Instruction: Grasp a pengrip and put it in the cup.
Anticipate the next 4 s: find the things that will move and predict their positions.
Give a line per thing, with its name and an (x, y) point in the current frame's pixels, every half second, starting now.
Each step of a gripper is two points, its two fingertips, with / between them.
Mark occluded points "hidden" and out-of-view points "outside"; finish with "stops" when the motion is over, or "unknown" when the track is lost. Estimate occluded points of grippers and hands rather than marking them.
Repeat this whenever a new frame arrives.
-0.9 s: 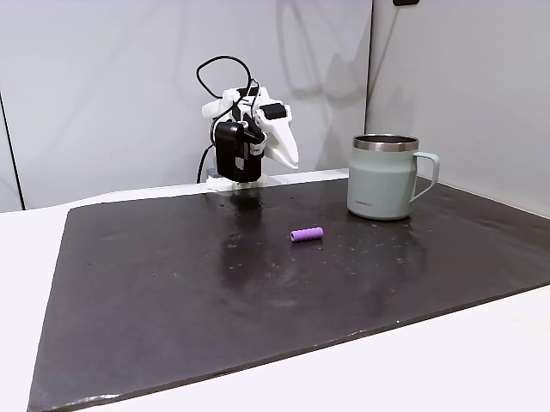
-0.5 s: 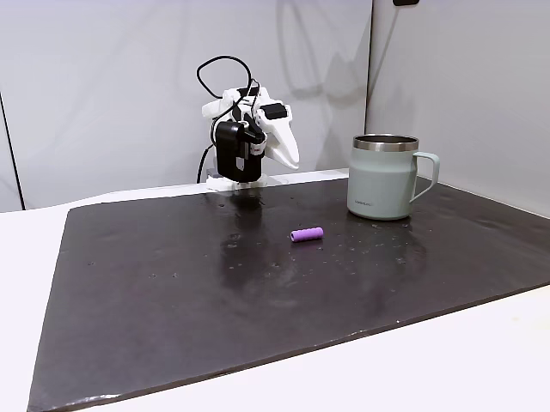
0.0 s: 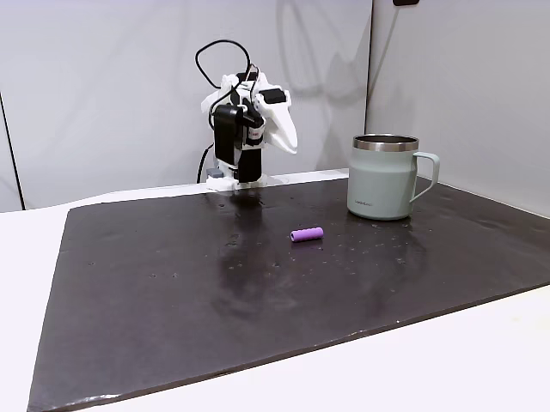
purple pen grip: (307, 234) (307, 234) (307, 234) (307, 234) (307, 234) (301, 204) (306, 147) (343, 89) (378, 90)
white robot gripper: (295, 147)/(295, 153) (298, 100)/(296, 110) (307, 126)/(301, 140) (293, 213)/(291, 207) (312, 238)/(304, 225) (308, 208)/(303, 198) (314, 149)/(309, 143) (350, 89)/(340, 86) (386, 91)/(373, 89)

